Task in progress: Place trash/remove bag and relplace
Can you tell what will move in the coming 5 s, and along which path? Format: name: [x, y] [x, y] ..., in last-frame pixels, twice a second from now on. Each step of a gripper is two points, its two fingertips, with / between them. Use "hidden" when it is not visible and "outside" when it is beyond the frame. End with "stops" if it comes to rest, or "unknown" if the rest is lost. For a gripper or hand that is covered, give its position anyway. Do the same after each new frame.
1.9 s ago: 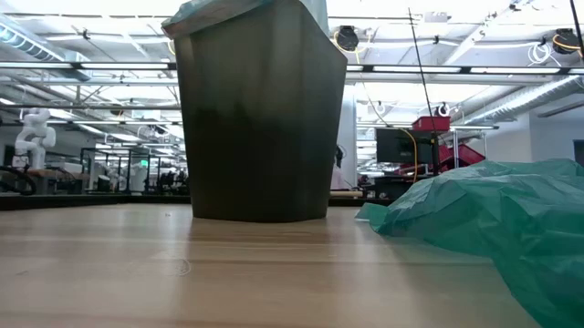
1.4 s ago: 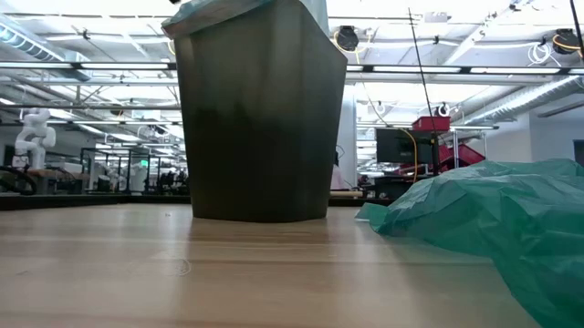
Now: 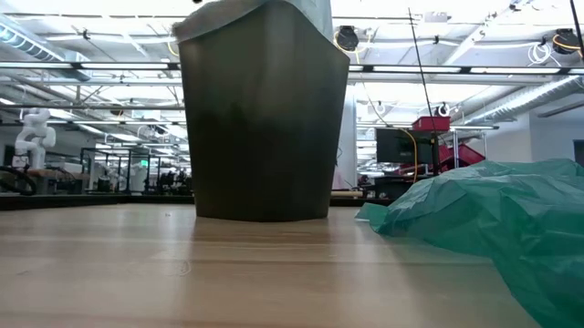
left gripper: [195, 2]/[199, 2] outside outside outside outside [156, 17]/[161, 15] [143, 32]/[149, 31] outside [172, 19]/[180, 17] [176, 34]/[183, 31] [181, 11]/[186, 10]

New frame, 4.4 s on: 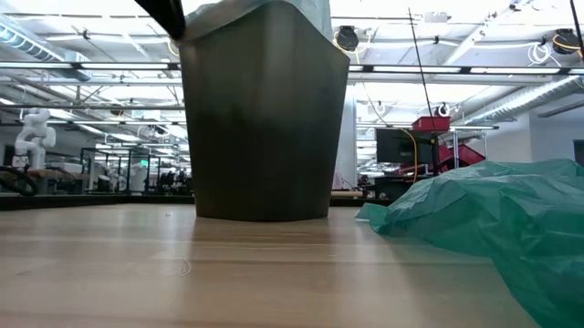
light blue filled trash bag: [260, 87] [260, 83] [263, 77] [266, 71] [268, 64] [268, 60] [265, 56] [259, 47] [258, 40] [257, 36] [256, 25]
left gripper: [175, 39]/[182, 36] [181, 11]/[186, 10] outside outside outside outside outside outside outside outside outside

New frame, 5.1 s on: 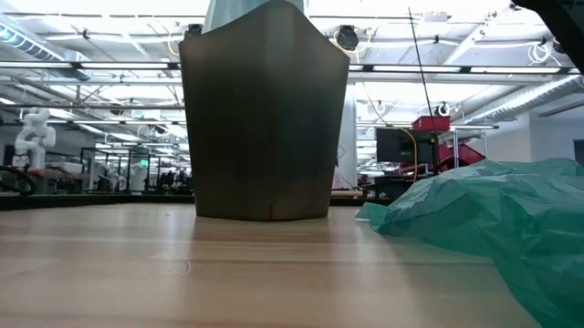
light blue filled trash bag: [256, 23] [261, 7] [270, 3] [273, 2] [281, 5] [248, 18] [216, 38] [195, 64] [175, 107] [165, 148] [159, 153]
left gripper: outside outside outside outside outside outside outside [193, 2]/[195, 3] [192, 46]/[195, 46] [173, 90]/[176, 90] [155, 97]/[158, 97]

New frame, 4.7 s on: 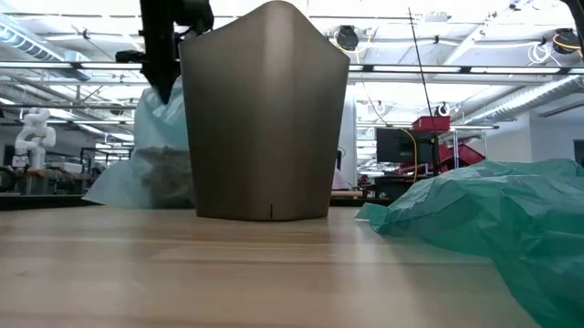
light blue filled trash bag: [161, 156] [158, 151] [157, 150] [157, 150] [157, 152] [156, 156] [154, 165] [151, 173] [151, 172] [144, 171] [134, 171]
left gripper: [164, 104]/[167, 104] [149, 93]/[152, 93] [138, 85]/[150, 90] [156, 51]/[168, 51] [184, 55]/[195, 50] [201, 92]/[214, 87] [184, 124]/[195, 120] [173, 149]/[184, 145] [191, 143]/[201, 139] [198, 155]/[206, 151] [193, 155]/[200, 151]

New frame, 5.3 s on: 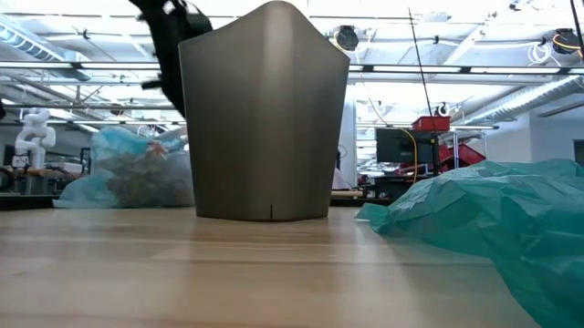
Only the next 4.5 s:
left gripper: [193, 127]/[200, 123] [167, 38]/[172, 37] outside outside outside outside outside outside outside outside

